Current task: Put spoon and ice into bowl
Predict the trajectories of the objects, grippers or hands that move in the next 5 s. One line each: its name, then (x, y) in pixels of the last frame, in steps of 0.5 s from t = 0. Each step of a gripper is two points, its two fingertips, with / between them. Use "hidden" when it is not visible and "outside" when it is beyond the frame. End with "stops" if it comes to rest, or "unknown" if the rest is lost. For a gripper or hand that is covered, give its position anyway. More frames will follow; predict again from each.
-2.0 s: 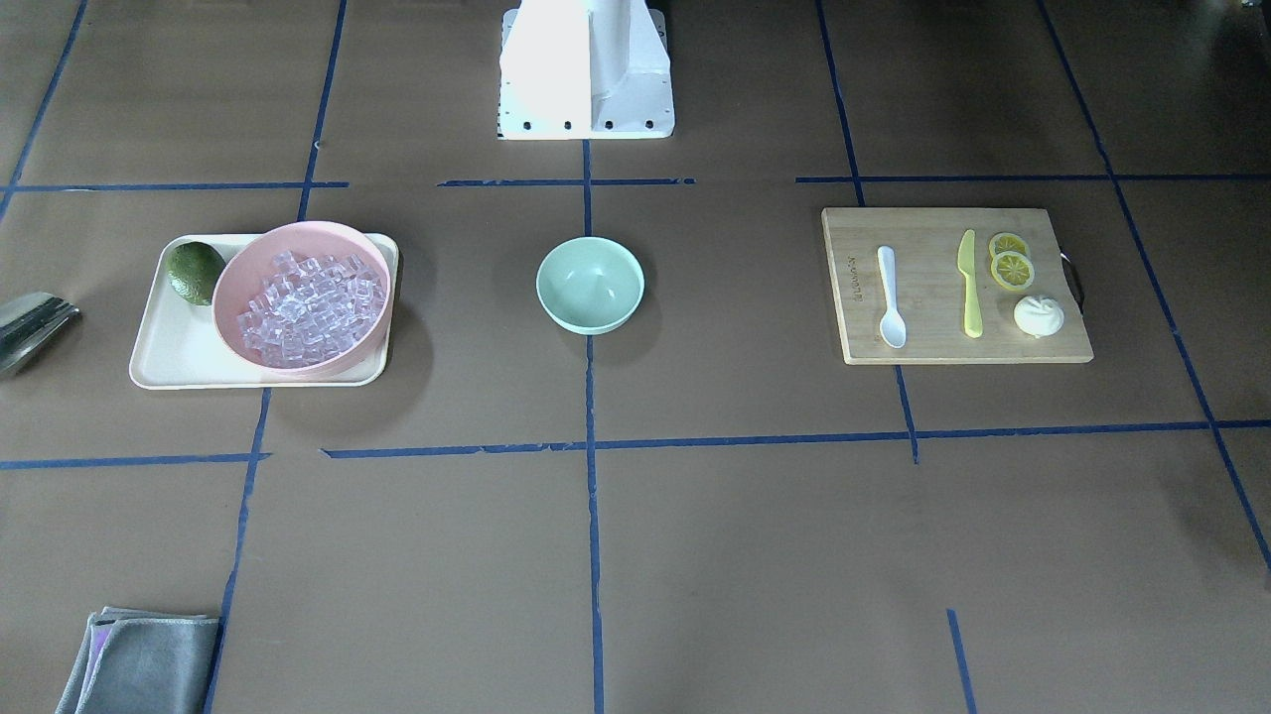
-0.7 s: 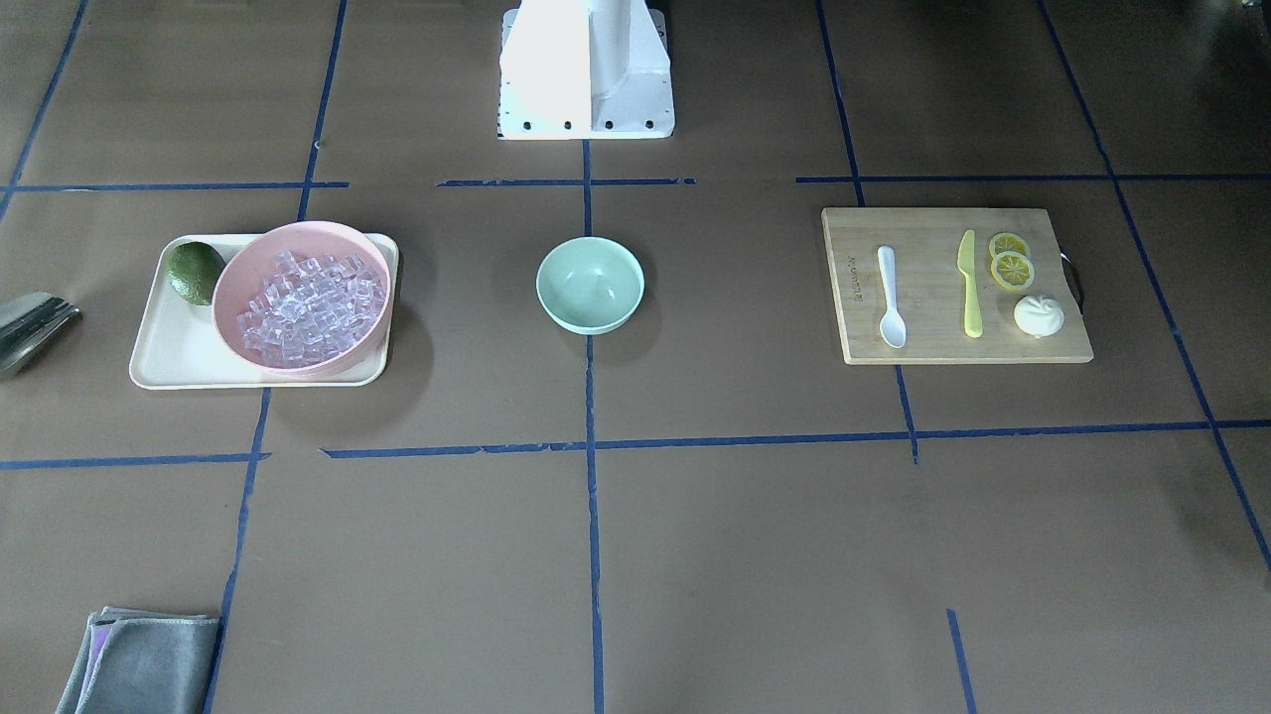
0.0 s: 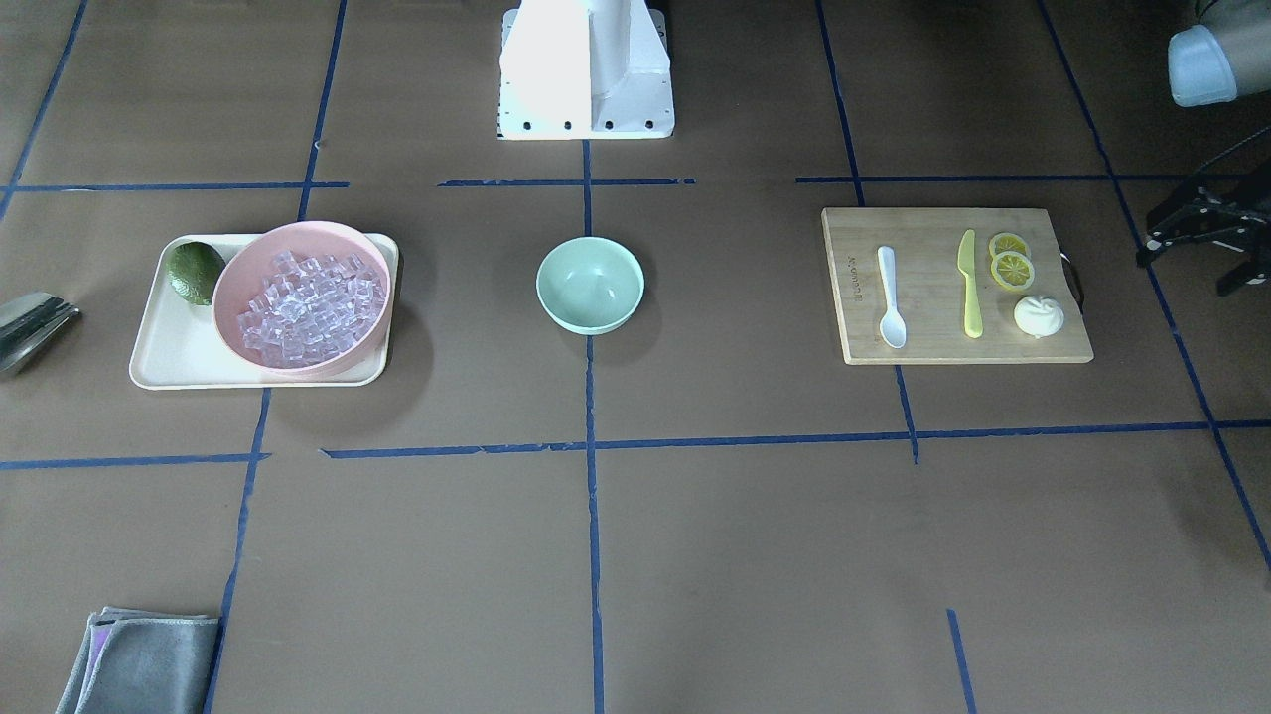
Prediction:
white plastic spoon: (890, 301) (890, 301) (890, 301) (889, 302) (884, 302) (880, 303) (865, 303) (771, 296) (644, 274) (623, 274) (602, 274)
robot's left gripper: (1217, 280)/(1142, 256) (1091, 298)/(1021, 285) (975, 304)/(909, 293) (920, 302)/(859, 291) (902, 303)/(860, 297) (884, 301)/(873, 299) (865, 296)/(855, 294) (748, 285)/(737, 281) (635, 272)/(624, 268) (604, 268)/(587, 261) (643, 276)/(578, 252)

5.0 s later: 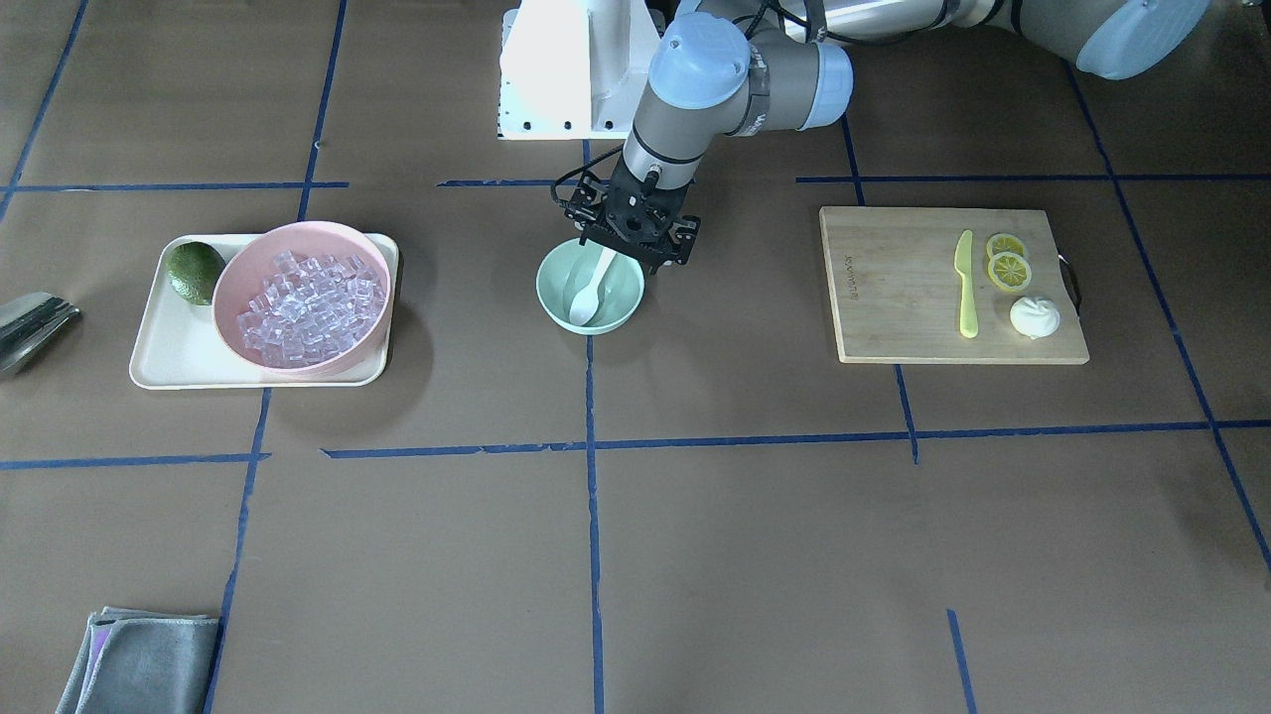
robot's left gripper: (649, 278)/(582, 253) (776, 285)/(706, 260) (993, 269)/(914, 253) (1230, 232)/(1144, 218) outside outside stops
robot's right gripper: outside outside outside outside outside outside (49, 269)/outside (219, 291)/(141, 283) (304, 306)/(235, 289) (323, 312)/(273, 297) (319, 316)/(270, 300)

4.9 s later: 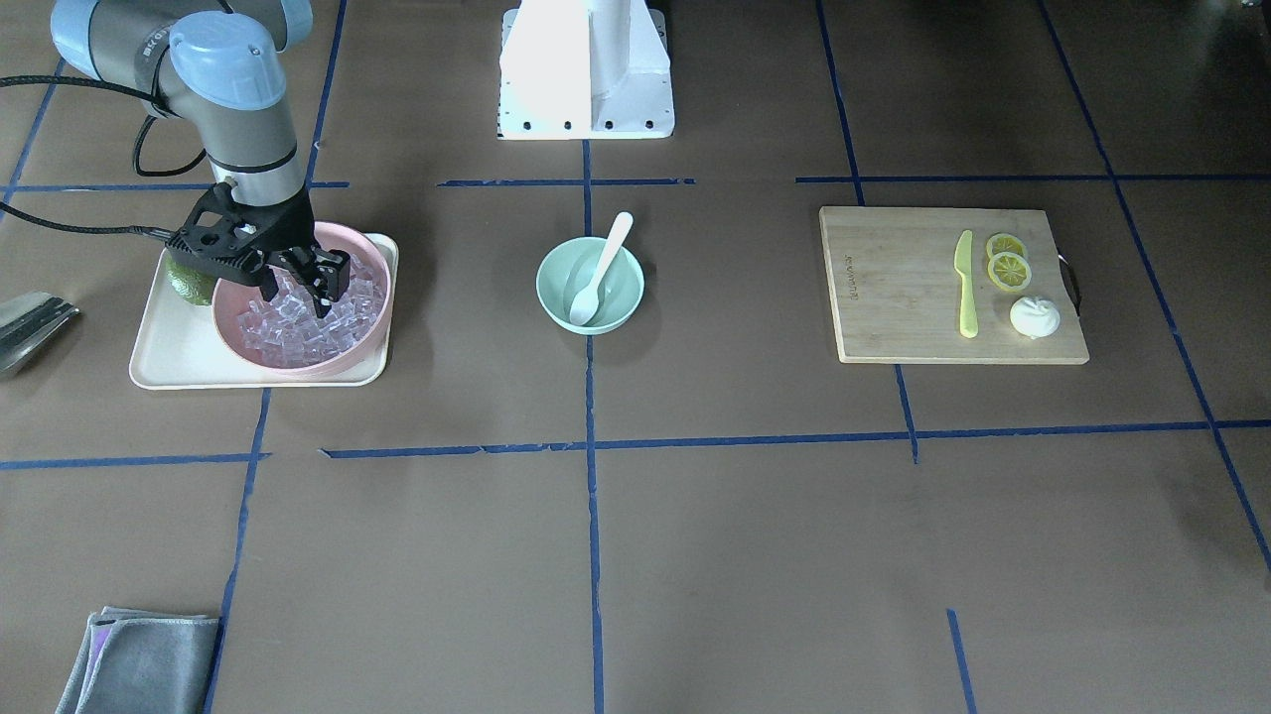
clear ice cube: (292, 305) (292, 305) (312, 303) (373, 295) (440, 290) (516, 290) (565, 288) (571, 284) (577, 280) stops
robot's right gripper: (320, 315)/(271, 299) (311, 319)/(276, 307) (307, 317)/(289, 311) (361, 312)/(341, 308) (465, 297)/(445, 295) (564, 303)/(545, 301) (574, 298)/(556, 295) (581, 293)/(563, 290) (586, 290)/(569, 286) (607, 288)/(554, 275) (624, 284)/(558, 270)

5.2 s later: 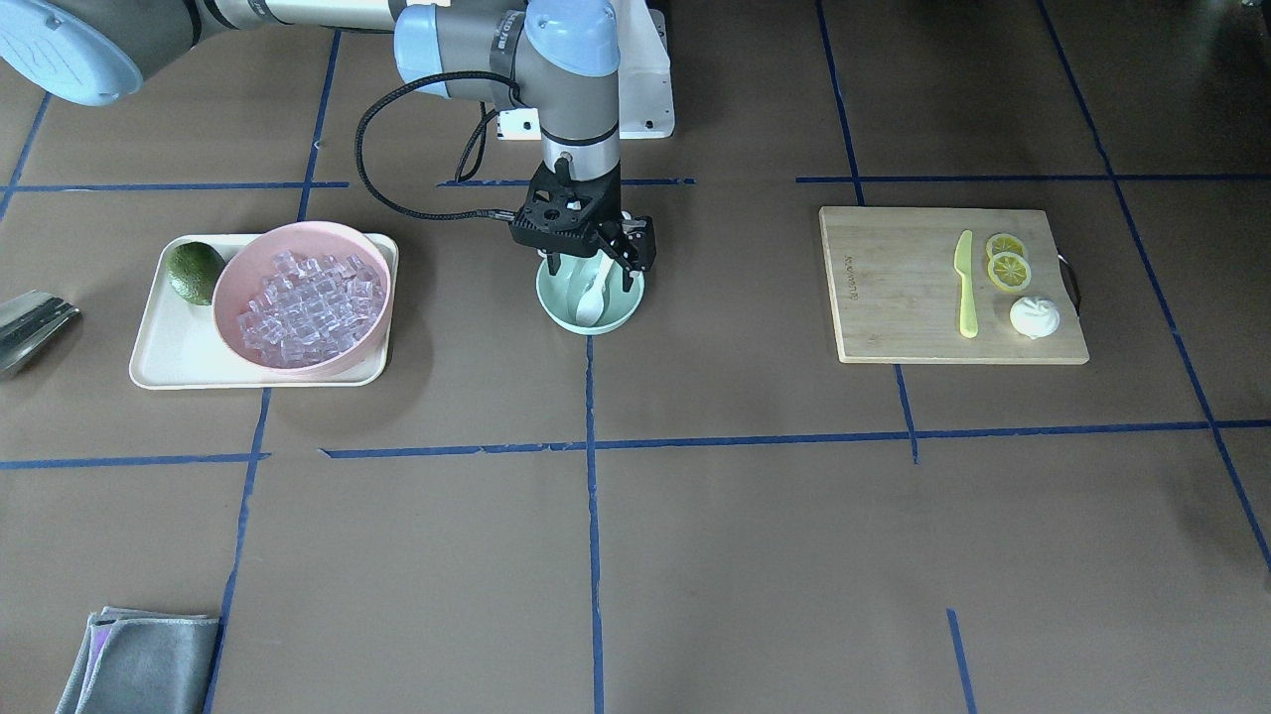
robot's right gripper: (620, 289)/(552, 275) (525, 332)/(445, 322) (307, 381)/(207, 387) outside outside outside outside stops

